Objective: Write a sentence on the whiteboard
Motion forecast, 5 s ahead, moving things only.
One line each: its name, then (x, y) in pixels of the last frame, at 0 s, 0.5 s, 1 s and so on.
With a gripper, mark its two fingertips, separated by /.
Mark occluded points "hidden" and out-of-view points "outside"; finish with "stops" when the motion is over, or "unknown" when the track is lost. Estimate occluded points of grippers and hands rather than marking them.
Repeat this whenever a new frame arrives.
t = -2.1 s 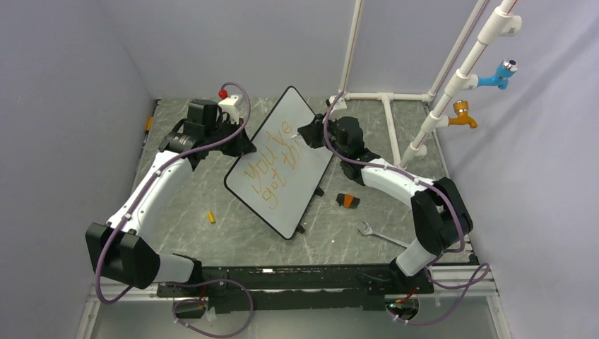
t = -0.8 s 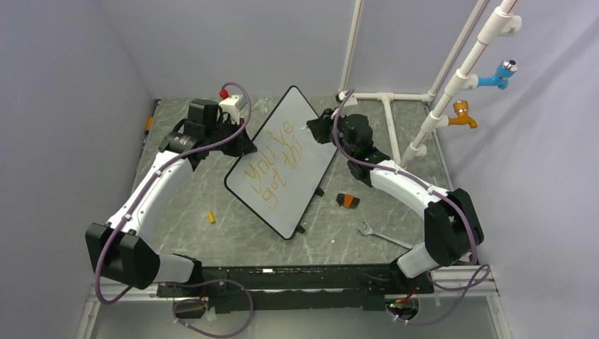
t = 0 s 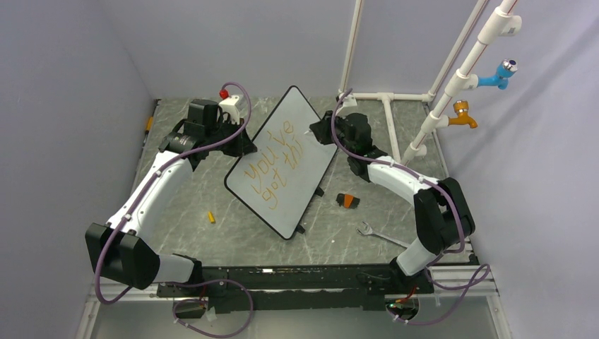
white marker pen: (318, 128) (317, 127) (315, 126) (314, 127) (314, 134) (316, 135) (317, 135) (319, 134) (320, 136) (322, 140) (322, 143)
robot's right gripper: (311, 125)/(314, 125) (310, 124)/(312, 123) (308, 123)/(310, 123) (306, 124)/(308, 123) (307, 132)/(309, 132) (308, 133)/(310, 133) (310, 132)/(312, 132) (311, 131)/(314, 131) (313, 133)/(315, 133) (315, 138)/(317, 138) (314, 140)/(317, 140)

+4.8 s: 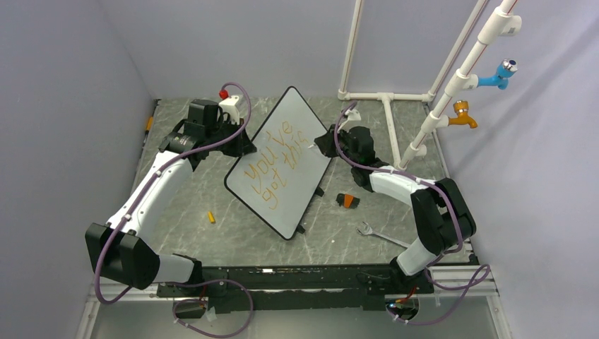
black-framed whiteboard: (282, 163) (282, 163) (282, 163) (282, 164) (282, 165) (280, 169) (277, 171) (275, 171) (273, 173) (272, 174) (281, 175)
white marker pen: (323, 142) (321, 143) (320, 143) (329, 133) (337, 130) (339, 132) stops
robot's left gripper: (254, 148)/(254, 148) (254, 148)/(254, 148) (254, 148)/(254, 148) (254, 148)/(254, 148) (257, 149)/(257, 149) (252, 158)/(252, 158) (249, 160)/(249, 160) (242, 162)/(245, 163) (235, 165)/(242, 167) (234, 167)/(242, 169) (244, 168)/(252, 171)
robot's right gripper: (315, 140)/(317, 140) (313, 141)/(315, 140) (311, 141)/(314, 140) (324, 124)/(326, 123) (332, 125)/(335, 124) (335, 126)/(337, 125) (333, 128)/(335, 128) stops

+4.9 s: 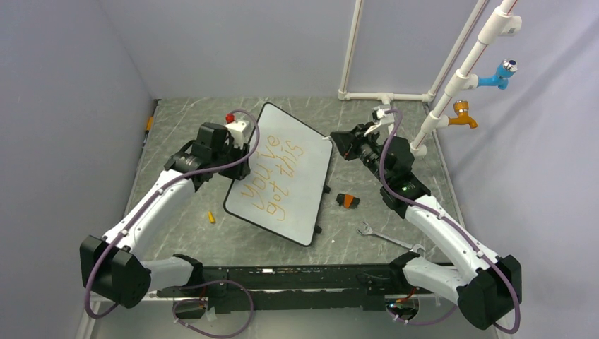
black-framed whiteboard: (278, 174) (300, 177) (306, 178) stops
orange marker cap: (212, 217) (212, 217) (212, 217) (212, 217) (212, 217) (212, 217) (213, 218) hidden (218, 176) (219, 170) (221, 160)
orange and black hex key set: (348, 200) (359, 208) stops
robot's left gripper: (241, 168)/(250, 171) (268, 166)/(278, 171) (264, 168)/(278, 175) (232, 162)/(253, 168) (196, 210)/(214, 204) (202, 219)/(214, 212) (209, 219)/(215, 216) (215, 215)/(215, 215) (221, 187)/(221, 187) (219, 175)/(219, 175) (222, 165)/(222, 165)

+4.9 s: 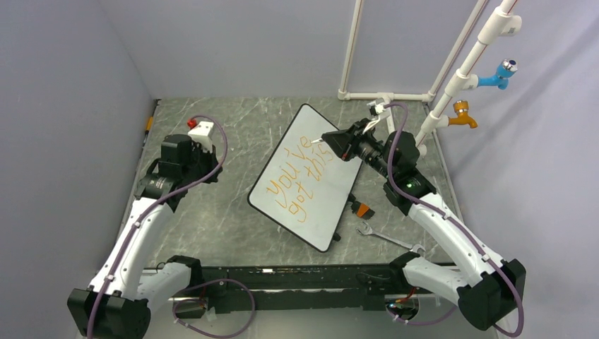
white marker pen: (328, 138) (326, 139) (323, 140) (316, 145) (299, 151) (286, 154) (282, 155) (282, 155) (280, 155) (279, 156) (275, 156)
orange marker cap: (220, 162) (225, 146) (239, 142) (259, 157) (266, 164) (266, 165) stops
robot's left gripper: (221, 168)/(221, 168) (223, 151)/(223, 151) (240, 148)/(240, 148) (259, 162)/(259, 162) (263, 168)/(263, 168) (264, 169)/(264, 169) stops
robot's right gripper: (324, 134)/(326, 133) (321, 135)/(323, 134) (321, 136)/(323, 135) (313, 143)/(315, 142) (295, 148)/(296, 146) (281, 151)/(282, 149) (279, 149)/(280, 147) (278, 150)/(280, 148) (277, 151)/(278, 149) (278, 153)/(279, 151) (265, 158)/(266, 156)

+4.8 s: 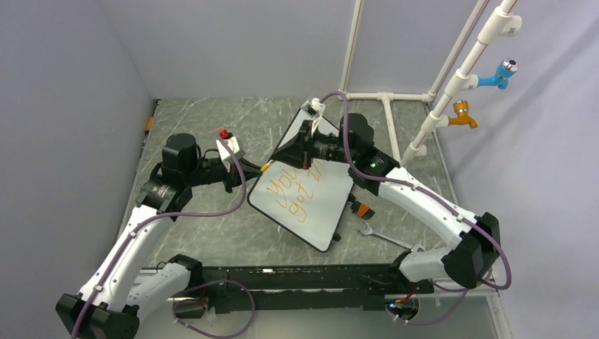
white marker pen: (278, 156) (270, 154) (262, 153) (255, 152) (251, 152) (249, 157) (252, 154) (256, 147) (253, 147) (250, 145) (249, 143)
orange marker cap: (265, 168) (259, 167) (253, 166) (247, 166) (243, 166) (243, 173) (248, 170) (251, 162) (246, 163) (242, 161) (242, 160)
robot's left gripper: (262, 171)/(262, 171) (258, 174)/(258, 174) (253, 171)/(253, 171) (246, 168)/(246, 168) (242, 169)/(242, 169) (242, 165)/(245, 168) (245, 159)/(249, 167) (236, 148)/(253, 175) (239, 152)/(250, 168) (245, 158)/(249, 165) (246, 160)/(248, 163)
robot's right gripper: (271, 156)/(272, 154) (260, 160)/(262, 158) (254, 156)/(256, 154) (246, 152)/(248, 151) (240, 153)/(242, 152) (239, 156)/(241, 155) (243, 167)/(245, 165) (249, 144)/(252, 143) (246, 146)/(249, 145) (241, 144)/(243, 143) (239, 145)/(241, 143)

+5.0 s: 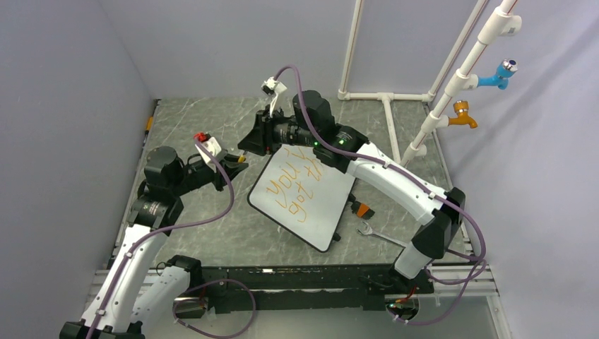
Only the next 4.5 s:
white marker pen: (249, 143) (235, 149) (220, 161) (217, 182) (225, 194) (233, 198) stops
orange marker cap: (241, 160) (231, 170) (221, 184) hidden hidden (239, 214) stops
robot's left gripper: (246, 160)/(248, 163) (240, 160)/(242, 163) (224, 185)/(228, 185) (224, 206)/(227, 205) (231, 216)/(234, 215) (221, 216)/(234, 211) (205, 192)/(230, 186) (181, 166)/(212, 163) (181, 173)/(212, 172) (181, 172)/(213, 173)
robot's right gripper: (238, 146)/(242, 142) (233, 142)/(254, 128) (250, 131)/(274, 115) (255, 146)/(280, 132) (264, 150)/(289, 137) (266, 151)/(290, 138) (269, 149)/(294, 135) (288, 154)/(314, 143) (303, 160)/(329, 150) (306, 165)/(332, 155)

